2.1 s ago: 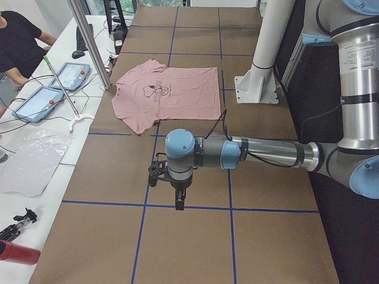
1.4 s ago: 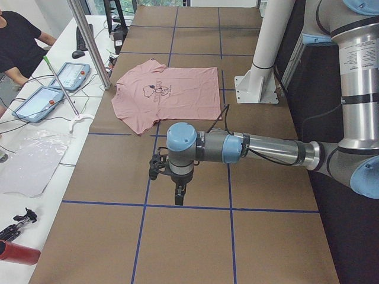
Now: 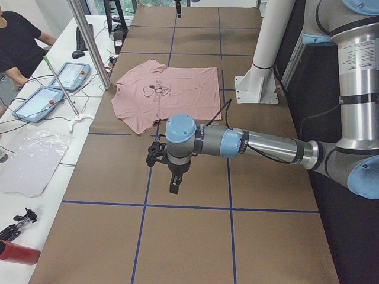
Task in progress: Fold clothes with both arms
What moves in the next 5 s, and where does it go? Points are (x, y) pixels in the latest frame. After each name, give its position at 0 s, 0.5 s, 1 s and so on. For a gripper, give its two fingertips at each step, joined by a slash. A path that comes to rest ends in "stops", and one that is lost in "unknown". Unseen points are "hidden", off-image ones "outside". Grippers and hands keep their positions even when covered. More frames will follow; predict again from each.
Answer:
robot's left gripper: (175, 191)/(181, 171) (172, 185)/(179, 166) stops
robot's right gripper: (179, 19)/(178, 14) (165, 37)/(166, 33) (156, 52)/(159, 46) (152, 58)/(155, 54) (151, 60)/(154, 56) (152, 61)/(154, 58) (152, 60)/(152, 60) (152, 62)/(152, 62) (151, 73)/(151, 73) (146, 73)/(146, 73) (145, 73)/(146, 72)

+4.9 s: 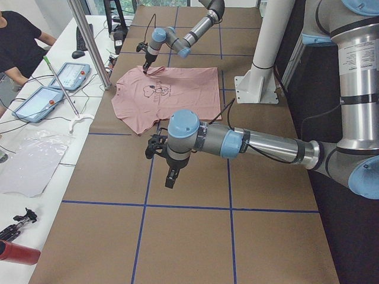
robot's left gripper: (171, 185)/(178, 165) (158, 175)/(165, 156) (145, 144)/(147, 128) (145, 133)/(147, 120) (144, 134)/(147, 123) (142, 135)/(144, 126) (139, 137)/(141, 129) (139, 135)/(140, 130) (139, 127)/(139, 127) (142, 106)/(142, 106) (143, 100)/(143, 100)
robot's right gripper: (145, 73)/(145, 72) (145, 72)/(149, 68) (156, 60)/(160, 56) (163, 46)/(167, 43) (166, 44)/(169, 41) stops

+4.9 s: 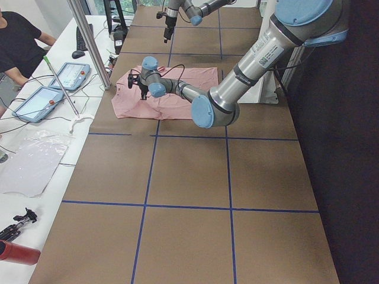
robot's left gripper: (143, 100)/(143, 99) (143, 100)/(143, 100) (147, 95)/(148, 88) (164, 97)/(164, 87) (169, 103)/(169, 93) (169, 106)/(168, 95) stops
robot's right gripper: (166, 44)/(169, 41) (166, 44)/(169, 41) (167, 45)/(171, 42) (188, 55)/(192, 53) (208, 63)/(212, 61) (214, 66)/(217, 63) (214, 69)/(218, 65) (214, 70)/(217, 67) stops

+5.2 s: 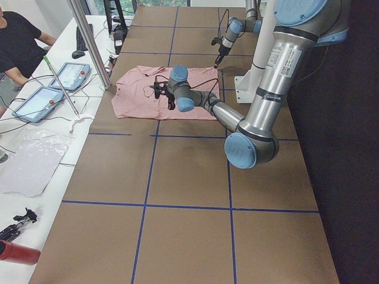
pink printed T-shirt: (167, 94) (167, 94) (168, 94) (168, 93) (168, 93) (168, 93) (168, 93) (168, 93) (168, 93) (172, 90) (176, 88)
robot's left gripper: (169, 108)/(168, 98) (172, 106)/(170, 96) (173, 104)/(172, 93) (186, 116)/(183, 105) (211, 121)/(207, 112) (223, 118)/(219, 110) (223, 119)/(219, 111) (221, 119)/(218, 113) (220, 115)/(220, 115) (221, 109)/(221, 109) (232, 97)/(232, 97)
robot's right gripper: (215, 68)/(215, 68) (214, 67)/(215, 67) (214, 62)/(214, 62) (214, 62)/(214, 62) (214, 62)/(214, 62) (214, 62)/(214, 62) (214, 62)/(214, 62) (214, 62)/(214, 62) (214, 62)/(214, 62) (215, 60)/(215, 60) (223, 54)/(223, 54)

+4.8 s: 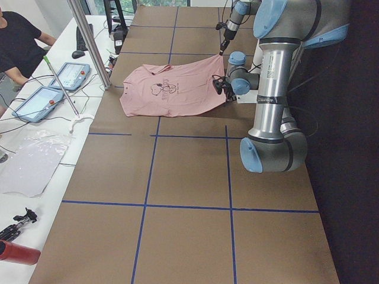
pink printed T-shirt: (174, 89) (180, 87) (175, 88) (169, 89) (163, 90) (161, 90) (160, 91) stops
robot's left gripper: (227, 102)/(227, 101) (236, 93)/(236, 93) (227, 93)/(227, 93) (197, 96)/(197, 96) (173, 100)/(173, 100) (161, 99)/(161, 99) (148, 109)/(148, 109) (142, 114)/(142, 113) (140, 114)/(140, 114) (138, 114)/(138, 113) (136, 112)/(136, 106)
robot's right gripper: (220, 55)/(220, 55) (224, 52)/(224, 52) (211, 53)/(211, 53) (184, 54)/(184, 54) (168, 48)/(168, 48) (158, 50)/(158, 50) (152, 56)/(152, 56) (153, 59)/(153, 59) (152, 60)/(153, 60) (150, 61)/(151, 61) (149, 61)/(152, 58)

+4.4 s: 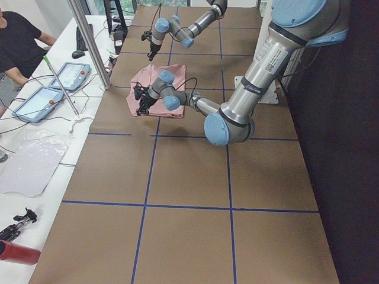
pink printed T-shirt: (158, 92) (158, 92) (158, 92) (158, 92) (158, 92) (158, 92) (164, 89) (177, 85) (190, 80) (199, 78) (205, 79)
robot's left gripper: (138, 115)/(138, 114) (136, 112)/(136, 106) (139, 111)/(138, 105) (140, 110)/(139, 104) (140, 110)/(139, 104) (140, 111)/(139, 104) (141, 112)/(140, 106) (141, 113)/(140, 107) (145, 104)/(144, 97) (157, 87)/(156, 80) (185, 94)/(181, 83)
robot's right gripper: (151, 61)/(151, 61) (147, 62)/(151, 58) (166, 59)/(170, 56) (180, 63)/(186, 60) (181, 67)/(187, 64) (181, 68)/(186, 66) (182, 68)/(185, 67) (185, 65)/(185, 65) (215, 60)/(215, 60) (244, 59)/(245, 57) (229, 57)/(234, 53)

